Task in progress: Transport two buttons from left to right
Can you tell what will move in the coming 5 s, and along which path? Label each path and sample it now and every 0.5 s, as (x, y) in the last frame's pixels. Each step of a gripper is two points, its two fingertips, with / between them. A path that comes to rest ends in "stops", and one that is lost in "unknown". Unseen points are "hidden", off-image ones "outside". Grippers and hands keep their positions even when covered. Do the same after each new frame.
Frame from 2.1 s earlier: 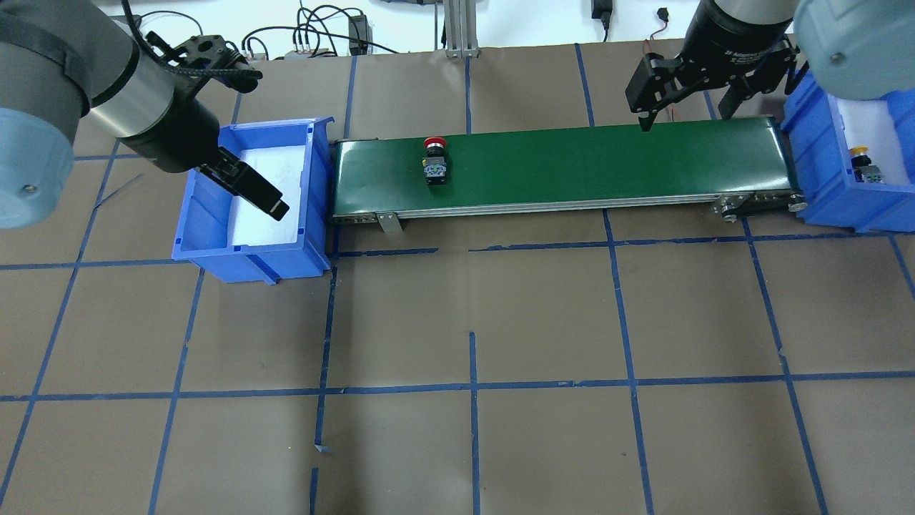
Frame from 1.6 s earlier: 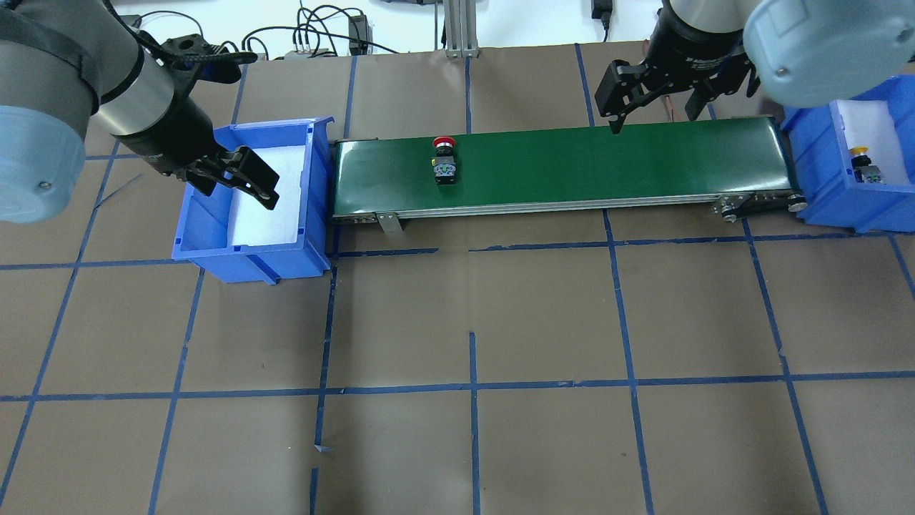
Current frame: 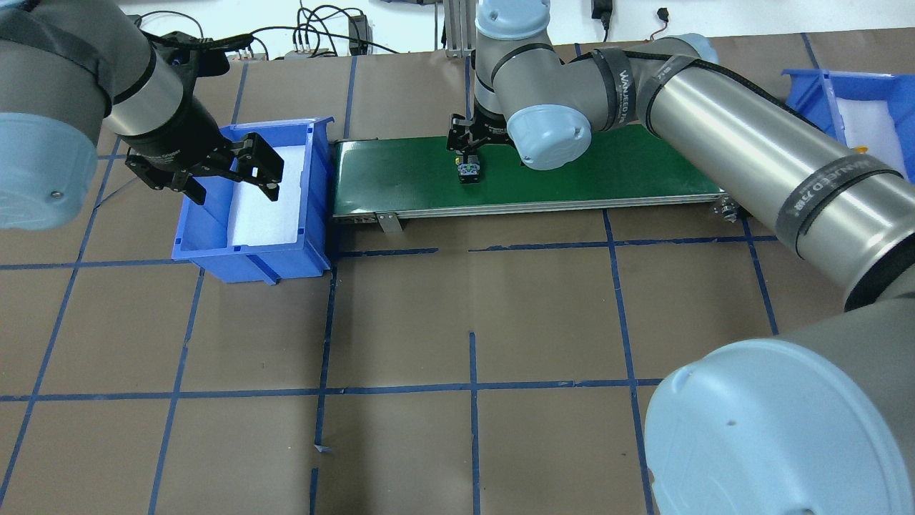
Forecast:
red-capped push button: (467, 160) (476, 160) (484, 160) (492, 160) (498, 159) (564, 132) (653, 100) (792, 93) (855, 79) (875, 61) (888, 74)
robot's right gripper: (469, 160)/(520, 162) (467, 165)/(518, 168) (467, 168)/(517, 171) (470, 170)/(517, 173) (487, 172)/(509, 173) (525, 142)/(547, 141) (639, 113)/(663, 111) (783, 109)/(809, 107) (854, 97)/(881, 95) (869, 80)/(895, 77) (887, 91)/(913, 88)

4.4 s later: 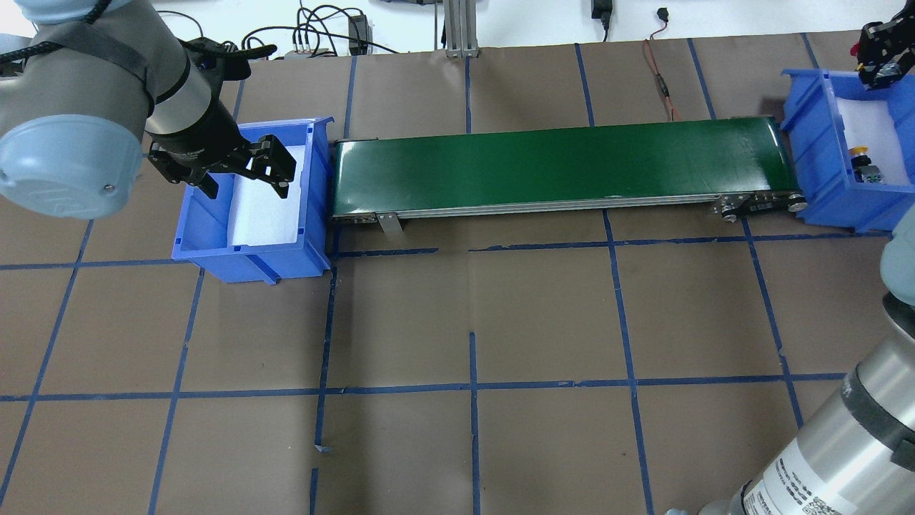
red-capped push button: (874, 61) (884, 69) (879, 89) (861, 107) (854, 113) stops
robot's right gripper: (868, 81)/(895, 78) (884, 85)/(910, 83) (876, 107)/(900, 105) (860, 120)/(883, 118) (854, 124)/(877, 122) (853, 122)/(876, 121) (847, 122)/(879, 119) (854, 110)/(891, 107) (855, 55)/(896, 50) (758, 13)/(801, 2) (663, 21)/(722, 2)

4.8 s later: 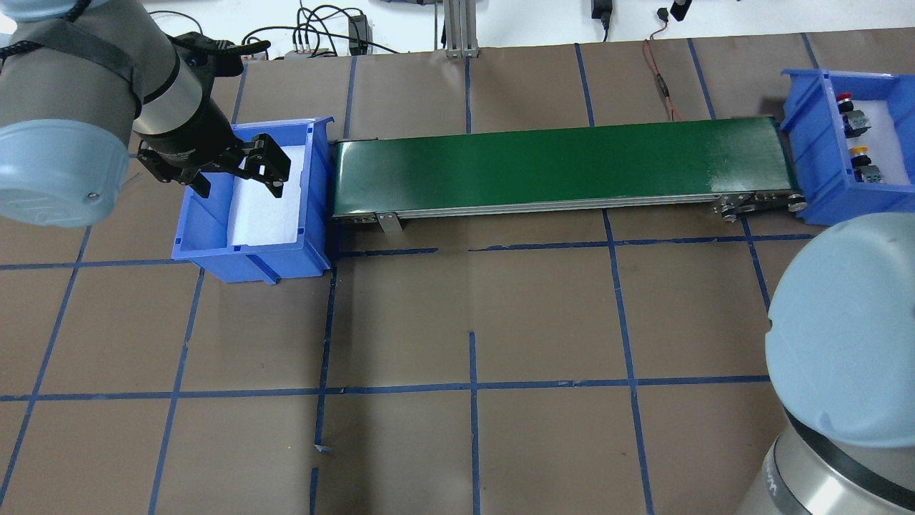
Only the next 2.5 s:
robot's right gripper: (681, 16)/outside (647, 53)/(708, 34) (646, 145)/(710, 124) (659, 149)/(730, 133) stops

